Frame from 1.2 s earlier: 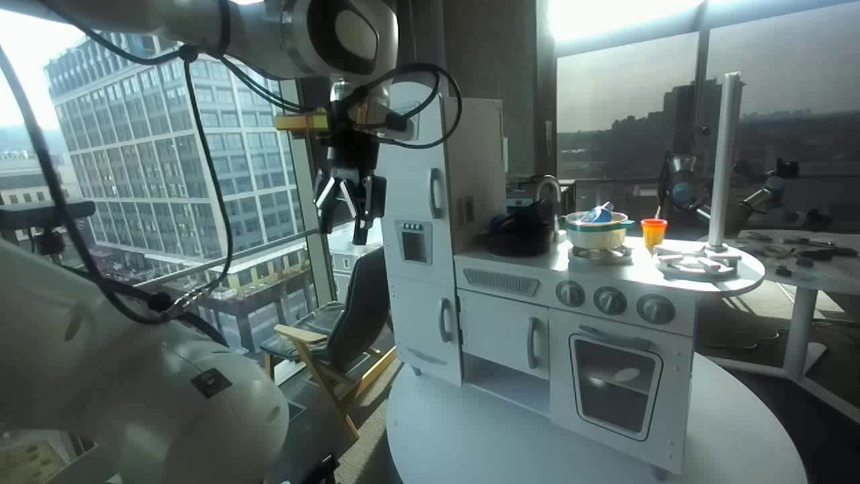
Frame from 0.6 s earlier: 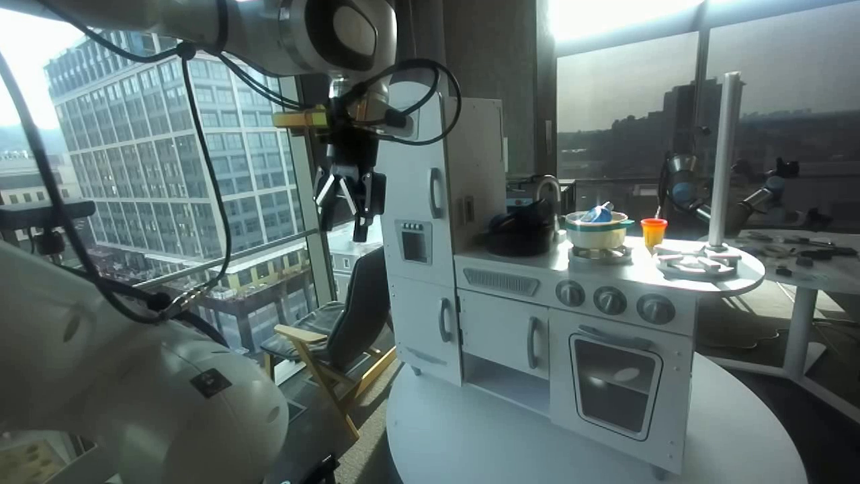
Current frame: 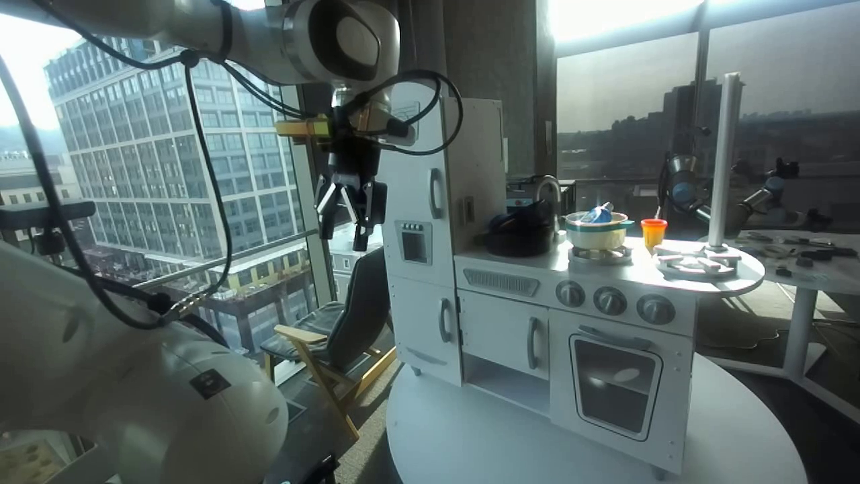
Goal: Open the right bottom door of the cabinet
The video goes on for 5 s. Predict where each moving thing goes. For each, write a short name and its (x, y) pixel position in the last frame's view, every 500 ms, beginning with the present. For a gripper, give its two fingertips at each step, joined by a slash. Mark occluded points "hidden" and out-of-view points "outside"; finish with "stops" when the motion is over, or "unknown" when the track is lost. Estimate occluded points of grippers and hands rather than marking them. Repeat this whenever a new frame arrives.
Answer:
gripper: (362, 251)/(330, 241) (381, 332)/(352, 313) (442, 361)/(421, 334) (490, 407)/(481, 369) (517, 407)/(522, 364) (556, 379)/(562, 340) (593, 369)/(600, 330) stops

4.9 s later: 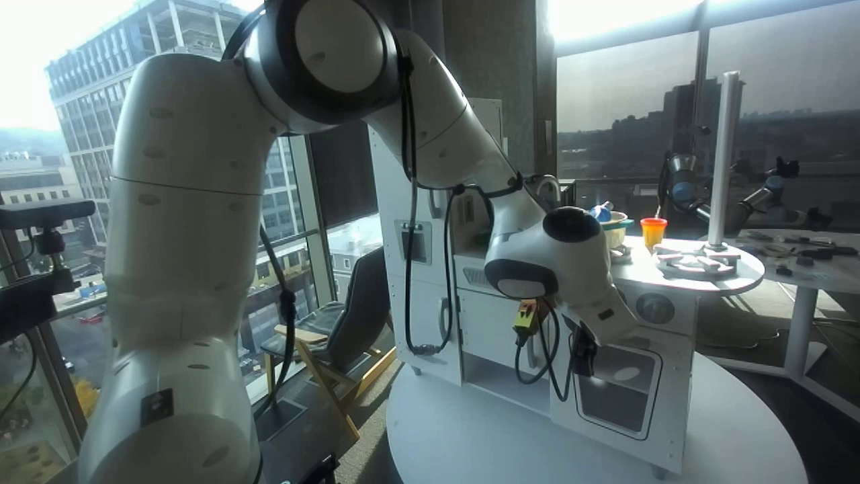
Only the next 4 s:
white oven door with window: (617, 383) (619, 392) (628, 410) (670, 432) (729, 449) (748, 447) (710, 446) (673, 436) (646, 429)
gripper: (588, 373)/(595, 333) (588, 377)/(594, 336) (604, 415)/(607, 369) (683, 457)/(669, 402) (786, 415)/(749, 364) (661, 362)/(639, 330) (563, 387)/(545, 354) (494, 369)/(486, 334) (490, 371)/(488, 334)

